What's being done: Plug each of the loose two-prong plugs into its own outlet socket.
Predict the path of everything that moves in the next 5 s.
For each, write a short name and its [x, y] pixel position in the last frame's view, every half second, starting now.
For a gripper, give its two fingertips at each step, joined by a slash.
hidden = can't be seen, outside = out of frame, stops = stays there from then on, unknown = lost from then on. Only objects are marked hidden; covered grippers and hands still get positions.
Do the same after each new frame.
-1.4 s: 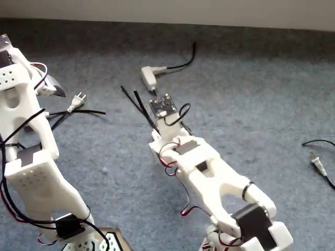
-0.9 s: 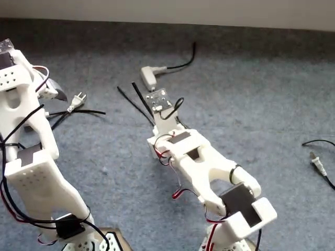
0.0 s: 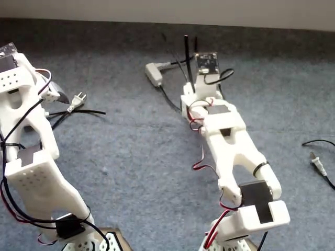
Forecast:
white socket with upright plug and black cords: [194, 99] [200, 89] [206, 79] [209, 75] stops
left gripper: [69, 103]/[38, 105] [69, 103]/[38, 105] [69, 103]/[38, 105] [56, 89]/[26, 94] [37, 73]/[8, 82] [23, 89]/[4, 97] [12, 101]/[0, 108] [13, 99]/[1, 106] [12, 99]/[4, 104] [16, 99]/[8, 104] [42, 116]/[33, 119]
right gripper: [187, 109]/[202, 105] [193, 97]/[209, 94] [200, 84]/[215, 83] [226, 90]/[244, 93] [255, 104]/[279, 113] [250, 111]/[273, 124] [246, 116]/[269, 133] stops

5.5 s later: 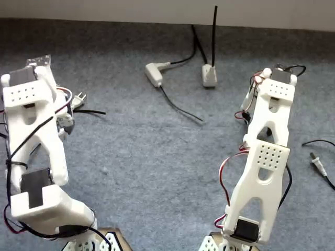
white two-prong plug with black cord: [58, 129] [92, 162] [107, 167] stops
white outlet socket with black cord: hidden hidden hidden hidden hidden hidden hidden hidden [45, 74] [155, 106] [175, 131]
left gripper: [69, 132]/[57, 133] [100, 166]/[88, 166] [136, 162]/[99, 156] [35, 81]/[0, 92] outside outside outside outside [54, 64]/[35, 71] [166, 102]/[149, 98] [185, 131]/[169, 125]

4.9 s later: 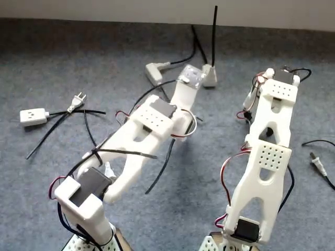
white two-prong plug with black cord: [107, 167] [107, 167] [107, 167] [107, 167] [107, 167] [107, 167] [106, 170] [104, 173] [105, 175] stops
white outlet socket with black cord: [176, 131] [170, 134] stops
left gripper: [186, 130]/[170, 124] [181, 134]/[164, 127] [140, 84]/[105, 90] [108, 125]/[86, 130] [117, 178]/[97, 175] [122, 169]/[98, 176] [117, 173]/[99, 178] [112, 177]/[99, 179] [115, 180]/[100, 180] [117, 183]/[100, 182] [114, 186]/[99, 185]

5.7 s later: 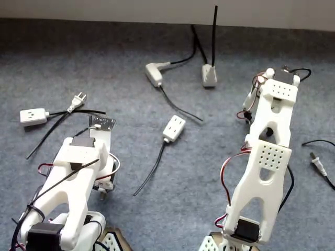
white two-prong plug with black cord: [103, 178] [110, 136] [136, 95] [156, 67] [135, 87] [125, 88] [126, 89] [133, 93] [147, 105] [162, 116] [163, 118]
white two-prong plug with black cord: [72, 107] [67, 99] stops
left gripper: [110, 190]/[98, 188] [117, 147]/[106, 146] [144, 106]/[136, 109] [167, 78]/[161, 83] [149, 90]/[146, 97] [139, 90]/[137, 97] [140, 91]/[137, 97] [147, 95]/[144, 100] [161, 104]/[158, 106] [176, 113]/[172, 112] [178, 114]/[173, 112]
right gripper: [248, 116]/[270, 133] [248, 116]/[270, 133] [248, 116]/[270, 133] [248, 116]/[270, 133] [248, 116]/[270, 133] [255, 98]/[276, 113] [249, 82]/[274, 90] [223, 96]/[253, 99] [212, 96]/[240, 99] [201, 96]/[227, 99] [200, 102]/[224, 105]

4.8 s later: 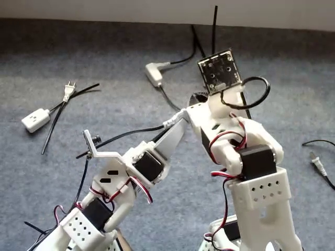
white two-prong plug with black cord: [170, 123] [152, 111] [134, 99] [142, 101] [168, 113] [193, 124] [200, 126] [196, 120] [195, 118] [196, 117] [197, 116]
left gripper: [185, 119]/[181, 116] [168, 106]/[163, 107] [150, 94]/[145, 98] [159, 97]/[153, 102] [184, 110]/[178, 114] [209, 123]/[203, 127] [216, 125]/[209, 129] [212, 118]/[206, 123] [212, 115]/[206, 120] [213, 114]/[207, 119] [214, 112]/[208, 118]
right gripper: [194, 96]/[219, 99] [209, 111]/[232, 114] [224, 127]/[245, 129] [231, 133]/[252, 135] [232, 132]/[253, 136] [234, 132]/[254, 137] [232, 131]/[253, 137] [234, 135]/[256, 141] [235, 135]/[257, 141] [235, 133]/[257, 139] [234, 131]/[257, 138]

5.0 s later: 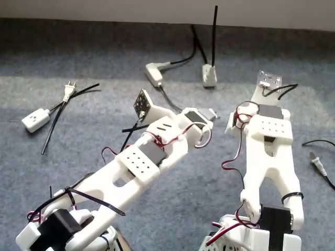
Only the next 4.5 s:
white two-prong plug with black cord: [197, 116] [206, 134] [192, 123] [182, 118] [175, 118] [171, 117] [172, 115] [173, 115] [171, 115] [169, 115]
left gripper: [214, 112]/[208, 118] [224, 132]/[218, 132] [210, 119]/[204, 120] [199, 116]/[192, 118] [189, 117]/[183, 121] [184, 117]/[177, 123] [185, 116]/[178, 122] [186, 116]/[179, 121] [184, 116]/[178, 121] [182, 116]/[175, 121]
right gripper: [234, 131]/[257, 138] [234, 129]/[257, 134] [247, 129]/[269, 138] [248, 132]/[268, 142] [244, 135]/[264, 146] [242, 137]/[261, 147] stops

